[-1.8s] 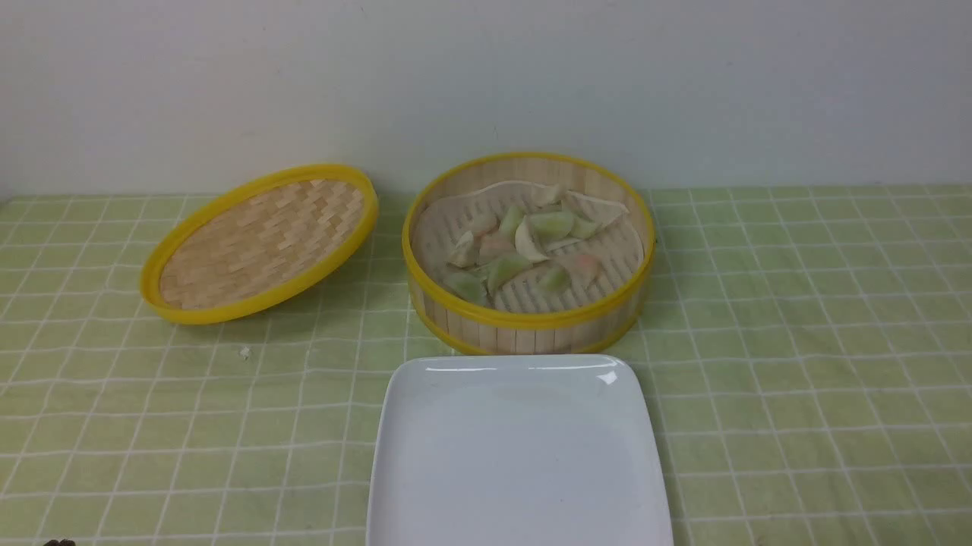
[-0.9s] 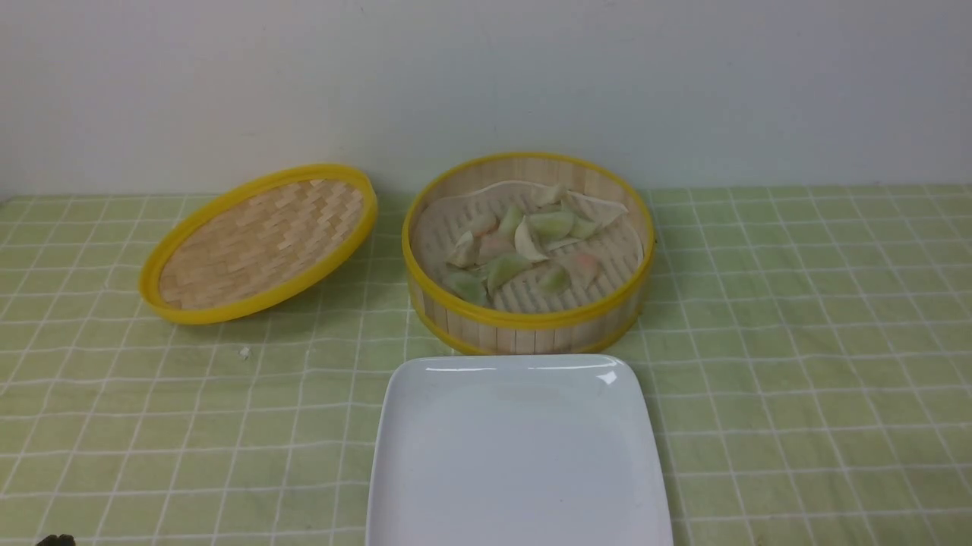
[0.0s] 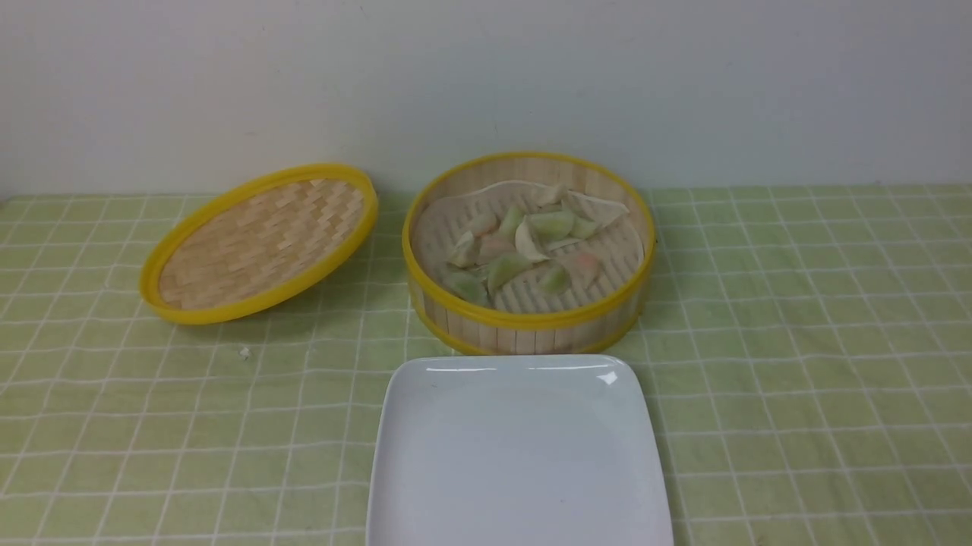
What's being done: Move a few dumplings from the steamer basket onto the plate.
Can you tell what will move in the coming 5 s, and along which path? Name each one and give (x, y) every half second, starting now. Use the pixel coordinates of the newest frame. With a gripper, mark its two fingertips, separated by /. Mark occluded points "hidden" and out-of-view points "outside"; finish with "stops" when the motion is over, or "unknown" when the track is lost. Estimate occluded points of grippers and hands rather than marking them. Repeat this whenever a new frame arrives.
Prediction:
pale green dumpling: (466, 287) (466, 287) (466, 287) (466, 287) hidden (465, 218) (437, 311) (452, 423) (488, 461) stops
robot's left gripper: outside (194, 332)/(194, 332) (412, 257)/(412, 257) (453, 249)/(475, 261) (446, 275)/(481, 296) (451, 265)/(464, 273) (426, 202)/(443, 208) (452, 439)/(468, 449) (444, 439)/(481, 461) (389, 355)/(389, 355) (287, 467)/(287, 467)
robot's right gripper: outside outside outside outside outside outside outside (970, 447)/(970, 447) (879, 343)/(879, 343) (668, 234)/(674, 233) (580, 257)/(615, 244)

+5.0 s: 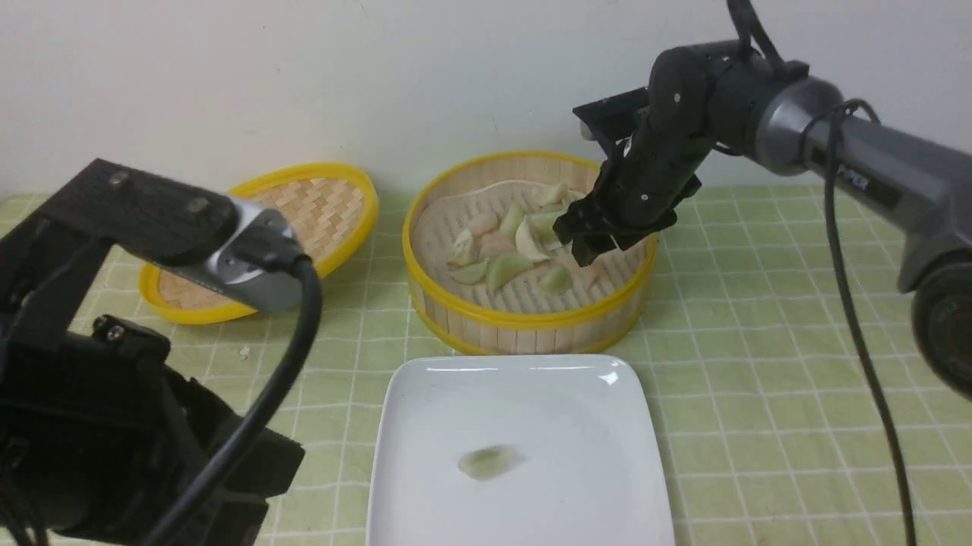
pink dumpling: (583, 268) (587, 266) (581, 347) (570, 439) (551, 455) (547, 455) (547, 455) (547, 455) (547, 455) hidden (547, 455)
green dumpling: (554, 279) (554, 279) (554, 279) hidden (554, 279) (554, 279) (563, 281) (580, 249) (601, 425) (572, 517) (566, 535)
robot's left gripper: (287, 467)/(287, 467) (230, 443)/(230, 443) (223, 440)/(223, 440) (230, 446)/(230, 446) (230, 446)/(230, 446) (217, 454)/(217, 454) (204, 462)/(204, 462) stops
robot's right gripper: (580, 257)/(615, 244) (590, 266)/(606, 260) (581, 181)/(601, 175) (561, 448)/(583, 435) (539, 314)/(596, 288) (532, 256)/(582, 243) (547, 289)/(578, 279) (531, 175)/(566, 168) (579, 414)/(619, 398) (529, 504)/(579, 478) (647, 360)/(693, 334)

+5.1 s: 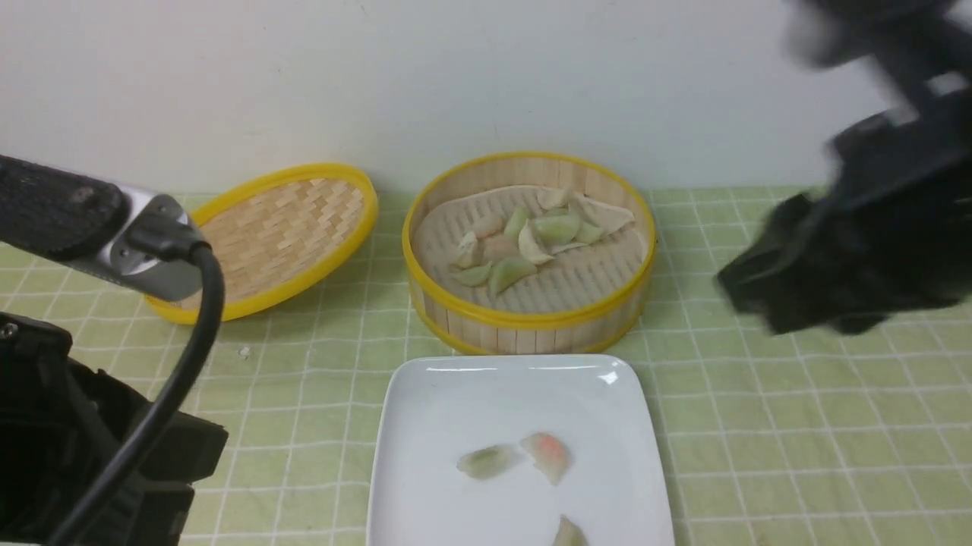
robot's left gripper: (209, 451)/(209, 451) (250, 354)/(250, 354) (128, 277)/(128, 277) outside outside (38, 524)/(38, 524) outside stops
robot's right gripper: (748, 292)/(776, 277) outside outside outside outside outside outside outside outside outside outside

